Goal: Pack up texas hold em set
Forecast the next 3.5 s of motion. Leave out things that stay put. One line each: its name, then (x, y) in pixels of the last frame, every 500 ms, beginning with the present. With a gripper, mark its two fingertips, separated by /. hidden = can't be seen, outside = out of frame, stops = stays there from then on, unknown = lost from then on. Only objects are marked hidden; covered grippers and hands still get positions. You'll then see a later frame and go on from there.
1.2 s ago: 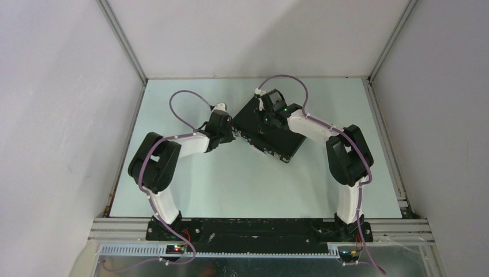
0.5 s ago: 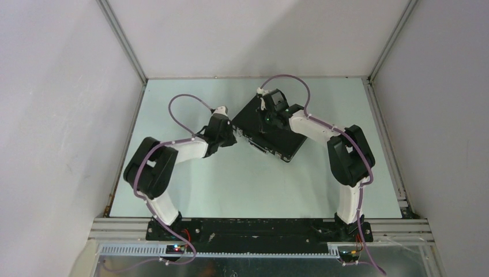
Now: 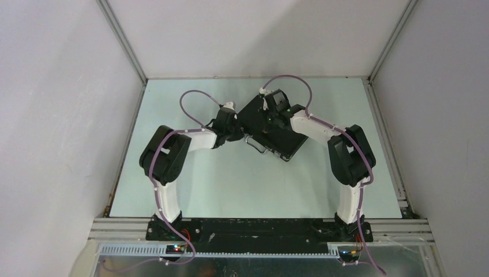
robot's left gripper: (244, 134)/(244, 134) (233, 137)/(233, 137) (238, 131)/(238, 131) (191, 130)/(207, 127) (164, 147)/(187, 141) (153, 147)/(174, 139) (155, 139)/(177, 134) (156, 137)/(177, 131)
robot's right gripper: (263, 130)/(263, 130) (264, 131)/(264, 131) (271, 135)/(271, 135) (294, 125)/(304, 124) (322, 144)/(345, 145) (325, 138)/(346, 140) stops

